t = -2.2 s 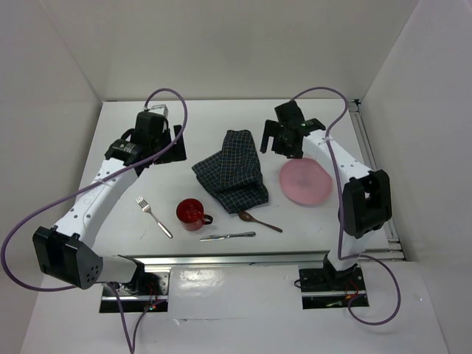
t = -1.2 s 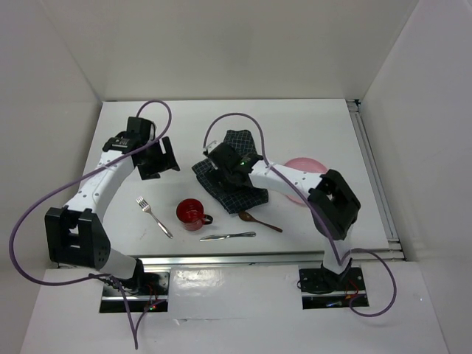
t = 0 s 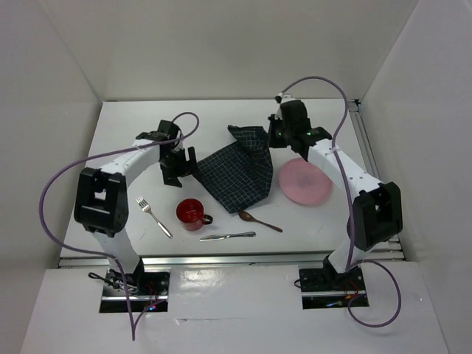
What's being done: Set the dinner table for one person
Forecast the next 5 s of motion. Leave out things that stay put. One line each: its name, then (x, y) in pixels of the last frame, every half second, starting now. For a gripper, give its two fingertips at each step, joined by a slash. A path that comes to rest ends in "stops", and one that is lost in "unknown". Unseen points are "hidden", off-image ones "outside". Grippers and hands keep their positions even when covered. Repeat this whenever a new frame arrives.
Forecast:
dark checked cloth placemat: (237, 170) (241, 171) (234, 165) (220, 157) (222, 164) stops
robot's left gripper: (181, 186)/(199, 180) (194, 179)/(204, 176) (200, 166)/(200, 166) (173, 116)/(173, 116) (172, 136)/(181, 132) (159, 166)/(170, 160) (162, 151)/(175, 144) (168, 150)/(182, 142) (176, 147)/(178, 146) (178, 146)/(178, 146) (175, 136)/(175, 136)
robot's right gripper: (266, 141)/(266, 141) (271, 153)/(271, 153) (271, 152)/(271, 152) (263, 157)/(265, 157) (267, 176)/(268, 176) (258, 173)/(266, 175) (268, 148)/(270, 148) (265, 141)/(271, 143) (266, 141)/(272, 143) (269, 141)/(274, 142) (271, 144)/(271, 144)

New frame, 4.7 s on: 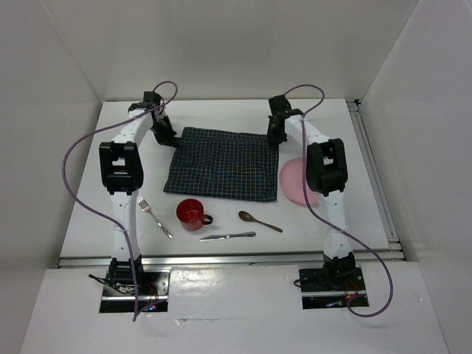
dark checked cloth placemat: (223, 165) (222, 164) (221, 164) (221, 164) (221, 164) (221, 162) (221, 157) (222, 154) (223, 160) stops
robot's left gripper: (177, 146)/(177, 146) (174, 132)/(174, 132) (184, 131)/(184, 131) (183, 130)/(183, 130) (183, 131)/(183, 131) (181, 128)/(181, 128) (179, 120)/(179, 120) (183, 115)/(183, 115) (182, 130)/(198, 122) (162, 128)/(164, 127) (161, 182)/(178, 171)
robot's right gripper: (272, 143)/(272, 143) (270, 143)/(270, 143) (266, 135)/(271, 136) (264, 142)/(271, 144) (265, 144)/(270, 145) (268, 143)/(268, 143) (271, 135)/(271, 135) (276, 135)/(276, 135) (268, 134)/(286, 138) (272, 151)/(290, 157) (259, 189)/(278, 199)

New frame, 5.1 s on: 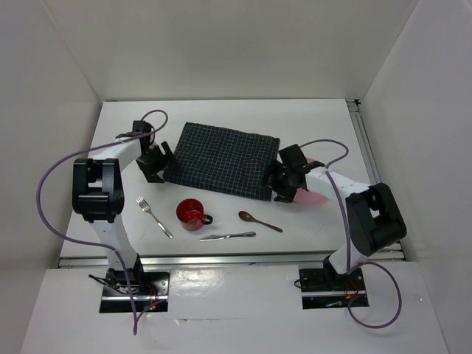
pink plate: (305, 181) (306, 181) (316, 181) (336, 184) (345, 186) stops
robot's left gripper: (163, 181)/(179, 171) (172, 175)/(173, 174) (167, 145)/(167, 145) (151, 173)/(169, 162) (172, 154)/(172, 154) (178, 172)/(178, 172) (183, 178)/(183, 178) (189, 176)/(189, 176) (190, 175)/(190, 175) (184, 153)/(191, 151) (170, 136)/(185, 132)
robot's right gripper: (258, 188)/(275, 199) (262, 193)/(268, 198) (265, 143)/(265, 143) (265, 171)/(281, 180) (246, 151)/(246, 151) (250, 166)/(250, 166) (262, 183)/(262, 183) (269, 177)/(269, 177) (271, 176)/(271, 176) (265, 152)/(281, 159) (325, 179)/(341, 198)

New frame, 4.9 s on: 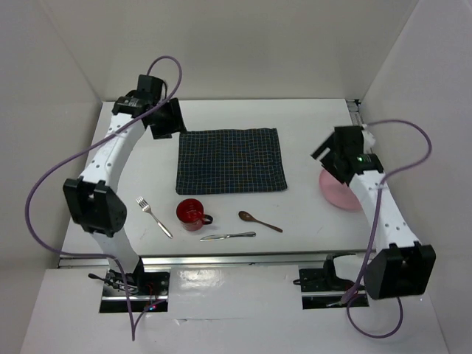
pink plate: (346, 186) (346, 186) (346, 186) (344, 184) (328, 167) (262, 143) (229, 154) (230, 156) stops
robot's left gripper: (171, 136)/(186, 132) (179, 151)/(194, 148) (181, 154)/(196, 150) (181, 154)/(196, 150) (182, 154)/(197, 151) (173, 153)/(188, 148) (155, 150)/(170, 143) (155, 152)/(170, 145) (153, 151)/(168, 144) (138, 145)/(154, 136) (138, 145)/(153, 136)
robot's right gripper: (316, 157)/(333, 172) (333, 191)/(341, 213) (331, 194)/(333, 214) (331, 194)/(332, 211) (332, 198)/(332, 199) (281, 138)/(282, 138) (250, 164)/(251, 164) (248, 164)/(257, 170) (231, 143)/(250, 147) (189, 201)/(206, 190) (197, 205)/(205, 198)

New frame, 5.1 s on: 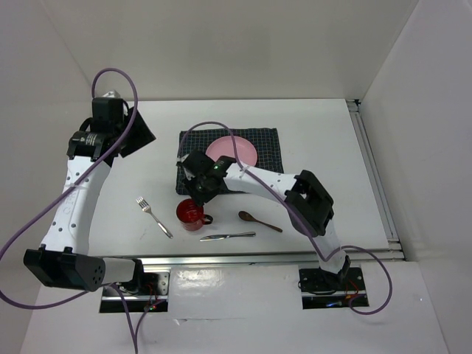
red mug: (192, 215) (204, 199) (238, 142) (269, 121) (267, 127) (266, 132) stops
silver fork: (154, 217) (154, 217) (154, 217) (154, 217) (154, 217) (154, 217) (154, 217) (154, 217) (165, 198) (185, 166) (192, 162)
robot's left gripper: (138, 145)/(153, 136) (139, 145)/(155, 136) (139, 145)/(154, 136) (141, 150)/(156, 142) (142, 164)/(158, 155) (143, 198)/(163, 186) (146, 215)/(161, 204) (150, 226)/(161, 216) (153, 210)/(153, 210) (186, 162)/(186, 162) (192, 163)/(192, 163)
robot's right gripper: (197, 206)/(204, 200) (202, 205)/(203, 204) (252, 139)/(253, 139) (281, 120)/(282, 120) (278, 127)/(280, 128) (269, 130)/(285, 134) (274, 116)/(296, 122) (283, 131)/(306, 138) (288, 135)/(311, 142) (291, 157)/(314, 164) (295, 162)/(319, 169)

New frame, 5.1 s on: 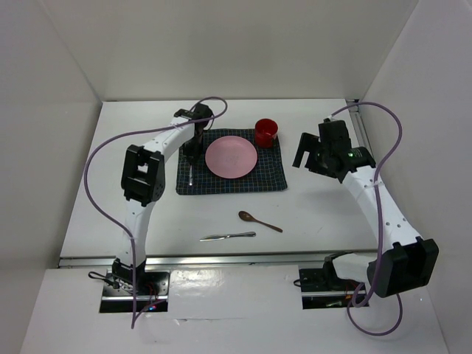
brown wooden spoon: (260, 221) (260, 221) (260, 221) (264, 207) (270, 183) (268, 172) stops
robot's left gripper: (192, 163)/(192, 163) (189, 161)/(200, 161) (175, 138)/(189, 136) (176, 147)/(190, 146) (174, 145)/(188, 144) (171, 144)/(185, 143) (170, 145)/(184, 143) (170, 145)/(184, 143) (170, 145)/(184, 143) (165, 136)/(180, 133) (164, 135)/(179, 132)
robot's right gripper: (295, 163)/(319, 170) (275, 187)/(297, 188) (257, 221)/(270, 215) (261, 223)/(266, 220) (266, 200)/(266, 200) (268, 168)/(268, 168) (265, 168)/(265, 168) (261, 171)/(269, 172) (260, 163)/(267, 163) (233, 233)/(242, 223) (233, 239)/(241, 227)

